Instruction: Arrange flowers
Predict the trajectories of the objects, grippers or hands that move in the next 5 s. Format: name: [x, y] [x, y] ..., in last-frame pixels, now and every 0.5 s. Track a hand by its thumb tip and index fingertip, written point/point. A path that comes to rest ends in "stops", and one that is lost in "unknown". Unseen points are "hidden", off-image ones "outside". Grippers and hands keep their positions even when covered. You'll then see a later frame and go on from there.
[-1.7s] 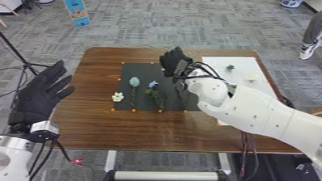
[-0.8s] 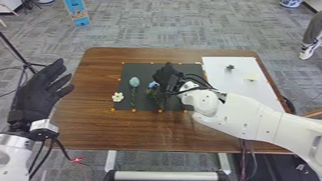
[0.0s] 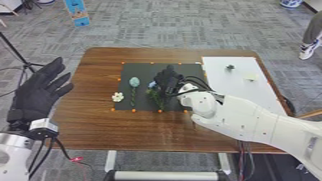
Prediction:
large cream flower: [251, 77] [251, 77] [251, 77] [251, 77] hidden hidden hidden hidden [185, 74] [185, 79] [183, 83]
right hand: [163, 91]/[156, 81] [162, 89]/[155, 77] [165, 84]/[161, 69] [196, 69]/[197, 52] [241, 77]/[245, 59] [245, 83]/[248, 68] [243, 81]/[245, 68] [219, 73]/[218, 60] [190, 74]/[186, 62] [182, 83]/[178, 72] [179, 87]/[176, 75]

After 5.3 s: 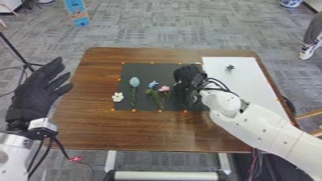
dark green flower: [230, 67] hidden hidden hidden hidden hidden hidden hidden hidden hidden [194, 95]
right hand: [176, 87]/[175, 75] [196, 81]/[197, 64] [216, 74]/[219, 52] [225, 78]/[228, 61] [224, 76]/[227, 63] [229, 77]/[232, 64] [224, 79]/[223, 67] [207, 85]/[202, 72] [201, 93]/[198, 81] [196, 96]/[192, 85] [195, 99]/[192, 86]

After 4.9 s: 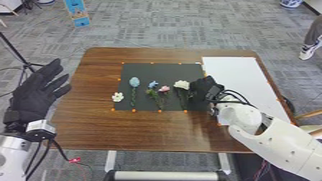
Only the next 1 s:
right hand: [195, 99]/[191, 87] [198, 99]/[193, 83] [215, 80]/[213, 62]

